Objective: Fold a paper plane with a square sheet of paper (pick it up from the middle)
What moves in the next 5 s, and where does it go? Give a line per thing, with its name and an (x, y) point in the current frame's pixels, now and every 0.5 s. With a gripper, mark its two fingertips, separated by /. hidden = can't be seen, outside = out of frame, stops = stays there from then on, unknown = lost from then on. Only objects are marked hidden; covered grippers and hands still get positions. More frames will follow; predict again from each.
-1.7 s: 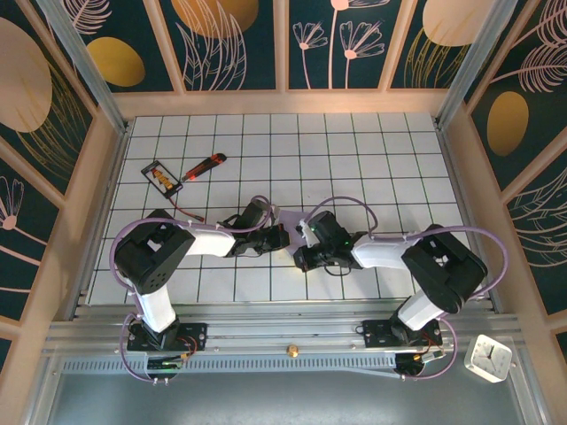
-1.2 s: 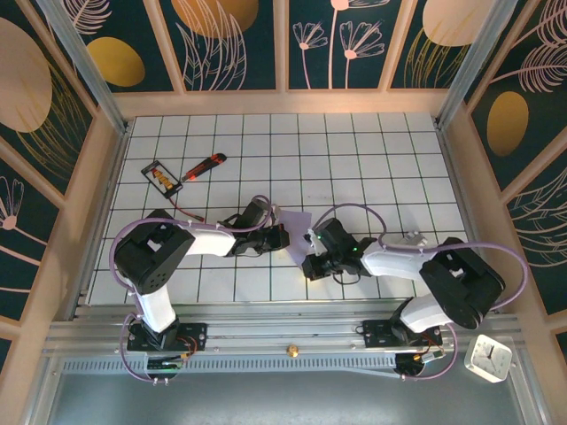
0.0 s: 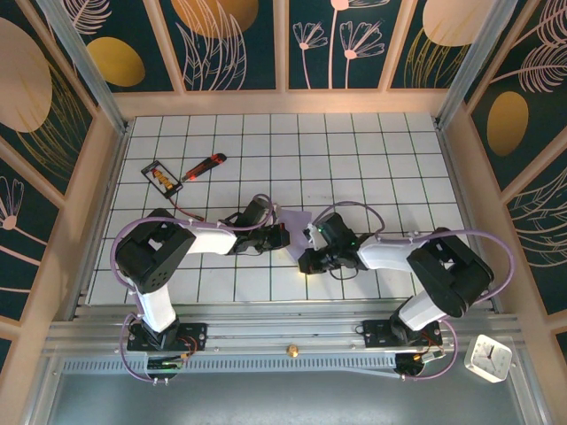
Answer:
robot's left gripper: (287, 240)/(287, 240) (287, 240)/(287, 240) (287, 240)/(288, 240) (286, 238)/(289, 237) (292, 241)/(292, 240) (295, 251)/(296, 251) (295, 254)/(295, 254) (292, 251)/(292, 251) (291, 248)/(291, 248) (283, 237)/(284, 237) (265, 223)/(266, 223)

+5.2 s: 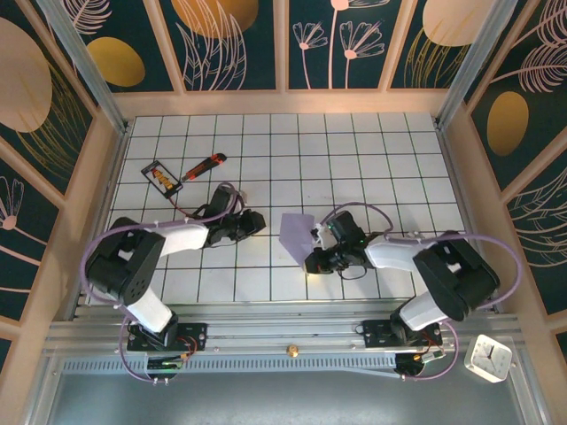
purple folded paper: (299, 238) (299, 238) (299, 238) (299, 238) (299, 238) (299, 238) (299, 237) (299, 237) (299, 237) (291, 234) (282, 231)
robot's left gripper: (259, 227)/(264, 224) (273, 235)/(281, 232) (273, 239)/(284, 235) (270, 240)/(283, 237) (273, 239)/(285, 235) (277, 240)/(289, 237) (280, 241)/(291, 237) (281, 237)/(290, 231) (283, 239)/(288, 237) (283, 239)/(284, 238) (276, 233)/(277, 233)
robot's right gripper: (305, 269)/(305, 269) (311, 241)/(317, 242) (306, 244)/(309, 244) (310, 239)/(317, 239) (305, 242)/(305, 242) (307, 246)/(307, 246) (307, 246)/(307, 246) (307, 246)/(307, 246) (307, 246)/(307, 246) (307, 246)/(308, 246) (292, 250)/(303, 246)

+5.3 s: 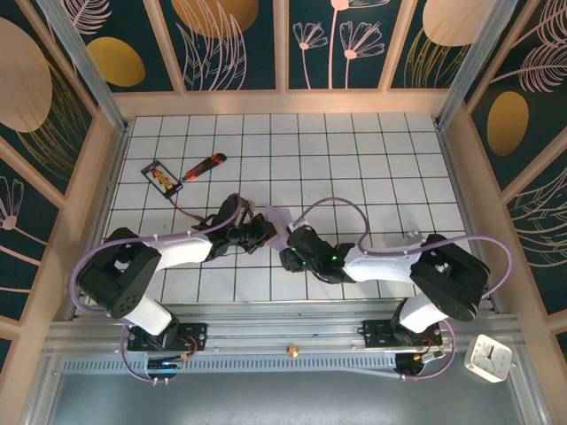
purple folded paper: (282, 231) (279, 232) (279, 232) (280, 233) (281, 234) (282, 236) (283, 236) (283, 236) (283, 236) (286, 234) (292, 236)
robot's right gripper: (285, 255)/(297, 250) (284, 247)/(294, 244) (284, 247)/(295, 243) (286, 251)/(298, 247) (287, 249)/(296, 245) (289, 248)/(296, 245) (291, 247)/(293, 246) (290, 247)/(295, 245) (291, 246)/(295, 245) (293, 245)/(294, 245) (303, 248)/(304, 248)

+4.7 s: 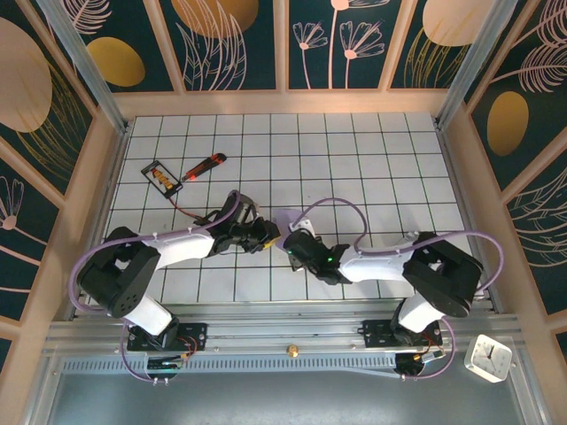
purple folded paper: (289, 234) (295, 237) (293, 239) (292, 242) (294, 245) (294, 245) (293, 242) (287, 241) (283, 244) stops
robot's left gripper: (276, 239)/(280, 236) (271, 231)/(277, 226) (273, 230)/(277, 227) (280, 238)/(280, 238) (281, 243)/(281, 242) (280, 247)/(280, 247) (279, 245)/(280, 245) (274, 231)/(274, 231) (269, 234)/(269, 234) (272, 241)/(272, 241) (271, 245)/(272, 245)
robot's right gripper: (298, 246)/(299, 246) (302, 249)/(302, 249) (299, 251)/(299, 251) (298, 254)/(298, 254) (299, 257)/(299, 256) (303, 258)/(303, 258) (305, 255)/(306, 256) (292, 250)/(293, 250) (290, 254)/(291, 254) (294, 258)/(294, 258) (295, 257)/(295, 257)

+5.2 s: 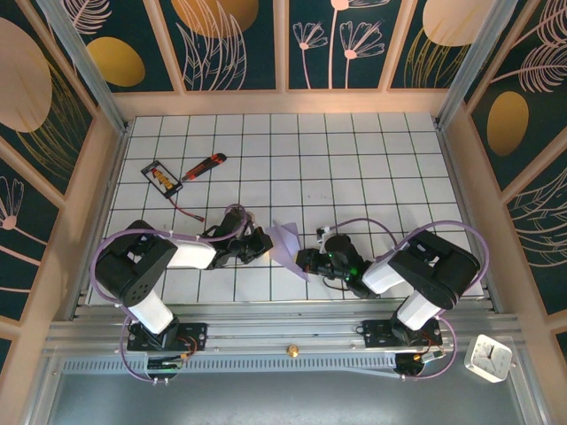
robot's left gripper: (271, 245)/(272, 245) (272, 244)/(273, 243) (267, 241)/(269, 240) (285, 233)/(286, 233) (290, 238)/(290, 238) (290, 238)/(290, 238) (289, 238)/(290, 238) (289, 238)/(289, 238) (292, 233)/(294, 232) (293, 236)/(295, 234) (289, 239)/(291, 238)

